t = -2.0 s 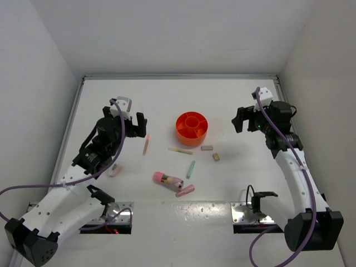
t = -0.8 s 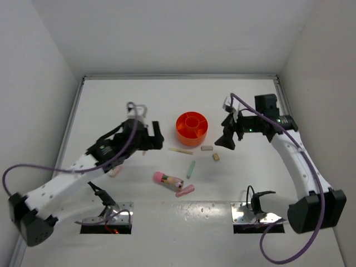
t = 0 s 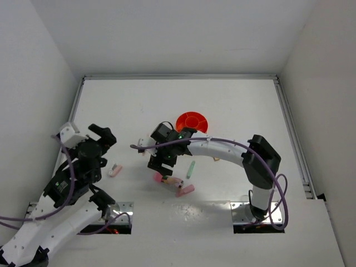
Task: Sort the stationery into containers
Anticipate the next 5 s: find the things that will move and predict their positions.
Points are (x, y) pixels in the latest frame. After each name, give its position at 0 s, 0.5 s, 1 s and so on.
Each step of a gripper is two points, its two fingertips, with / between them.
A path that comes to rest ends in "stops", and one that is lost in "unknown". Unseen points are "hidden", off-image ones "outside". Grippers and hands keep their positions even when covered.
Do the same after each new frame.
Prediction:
clear tube with pink cap: (168, 180) (168, 180) (169, 178) (177, 128) (185, 114) (190, 110) (190, 115) (192, 127) stops
thin orange-pink pen: (146, 144) (146, 144) (146, 144) (146, 144) (146, 144) (146, 144) (146, 144) (146, 144) (146, 144) (146, 144) (155, 137)
robot's left gripper: (90, 141)/(108, 128) (83, 145)/(99, 130) (83, 145)/(100, 130) (82, 146)/(97, 131) (86, 145)/(102, 131) (88, 145)/(105, 131) (118, 137)/(128, 134) (138, 141)/(151, 139) (145, 138)/(154, 138) (144, 137)/(150, 136) (148, 135)/(150, 134)
robot's right gripper: (163, 173)/(167, 158) (162, 182)/(165, 167) (165, 181)/(166, 173) (165, 129)/(170, 121) (184, 109)/(191, 105) (187, 104)/(194, 101) (186, 114)/(192, 111) (183, 116)/(192, 111) (192, 107)/(194, 106) (200, 110)/(202, 108) (201, 111)/(208, 107)

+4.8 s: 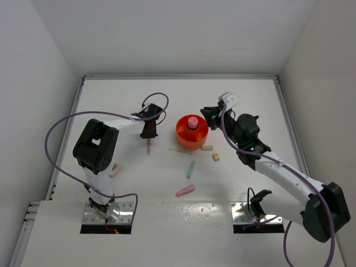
thin orange-pink pen: (149, 144) (165, 127) (178, 118) (182, 122) hidden (185, 121) stops
robot's left gripper: (148, 136)/(149, 136) (161, 109)/(162, 108) (176, 102)/(178, 102) (180, 102)/(182, 102) (181, 110)/(187, 110) (171, 106)/(172, 106) (161, 142)/(167, 133) (172, 147)/(175, 140) (173, 148)/(176, 141) (172, 153)/(174, 148) (172, 152)/(175, 147)
robot's right gripper: (202, 109)/(204, 108) (204, 114)/(204, 114) (206, 114)/(206, 114) (209, 113)/(209, 113) (211, 113)/(211, 113) (212, 113)/(212, 112) (209, 115)/(216, 111) (211, 115)/(218, 111) (213, 113)/(219, 110) stops

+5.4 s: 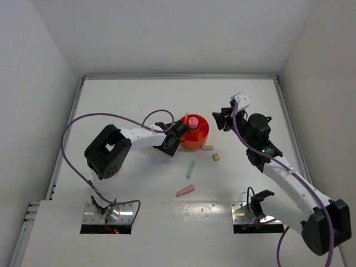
thin yellow pen: (182, 150) (179, 155) (174, 148) (175, 126) (182, 111) (184, 115) (183, 121) stops
robot's left gripper: (172, 151)/(174, 147) (170, 154)/(171, 152) (162, 150)/(162, 149) (164, 108)/(164, 108) (179, 97)/(179, 96) (181, 103)/(181, 103) (181, 108)/(185, 108) (178, 111)/(178, 111) (126, 151)/(139, 141) (108, 162)/(126, 152) (111, 162)/(129, 156)
robot's right gripper: (214, 112)/(221, 109) (215, 111)/(222, 107) (215, 110)/(223, 106) (216, 109)/(222, 107) (215, 110)/(221, 107) (217, 109)/(223, 106) (218, 109)/(224, 106) (215, 110)/(228, 105) (202, 134)/(208, 120) (201, 143)/(201, 139) (202, 141)/(202, 135)

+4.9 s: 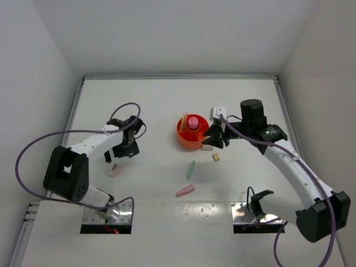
small pink and white stapler: (115, 170) (115, 170) (115, 170) (115, 170) (116, 169) (126, 157) (166, 142) hidden hidden hidden hidden
robot's left gripper: (109, 161)/(128, 156) (111, 173)/(125, 159) (105, 178)/(117, 163) (108, 174)/(120, 160) (110, 173)/(120, 163) (118, 160)/(129, 150) (161, 139)/(175, 137) (184, 137)/(197, 141) (183, 131)/(197, 135) stops
robot's right gripper: (202, 142)/(202, 136) (202, 142)/(203, 136) (202, 143)/(203, 136) (202, 143)/(203, 137) (202, 143)/(202, 137) (202, 143)/(202, 137) (204, 137)/(206, 131) (206, 129)/(209, 123) stops

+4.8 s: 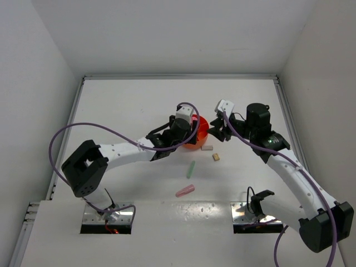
green highlighter: (191, 169) (191, 169) (191, 169) (191, 169) (191, 169) (191, 169) hidden hidden hidden hidden (201, 111)
robot's left gripper: (183, 128)/(196, 132) (184, 131)/(197, 134) (182, 130)/(197, 134) (184, 128)/(193, 130) (168, 148)/(184, 152) (146, 149)/(155, 150) (138, 151)/(152, 152) (142, 153)/(155, 154) (146, 155)/(159, 158) stops
robot's right gripper: (206, 129)/(209, 124) (206, 129)/(209, 124) (207, 129)/(210, 123) (208, 127)/(209, 125) (213, 164)/(211, 156) (202, 172)/(196, 166) (189, 172)/(186, 169) (185, 150)/(185, 149) (207, 119)/(209, 118) (205, 110)/(206, 109) (201, 108)/(202, 107)

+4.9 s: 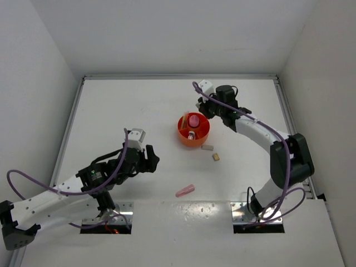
robot's left gripper: (145, 155)/(158, 157) (145, 155)/(158, 157) (145, 155)/(159, 157) (155, 160)/(164, 163) (170, 169)/(181, 177) (191, 173)/(198, 182) (188, 176)/(195, 186) (186, 181)/(193, 191) (188, 183)/(191, 188) (201, 111)/(206, 114) (215, 101)/(220, 103)
robot's right gripper: (201, 109)/(202, 108) (197, 111)/(198, 110) (197, 113)/(198, 113) (197, 115)/(200, 112) (205, 104)/(208, 102) (214, 113)/(221, 106) (215, 121)/(221, 114) (215, 120)/(222, 114) (216, 120)/(223, 113) (229, 115)/(231, 114) (229, 114)/(236, 110)

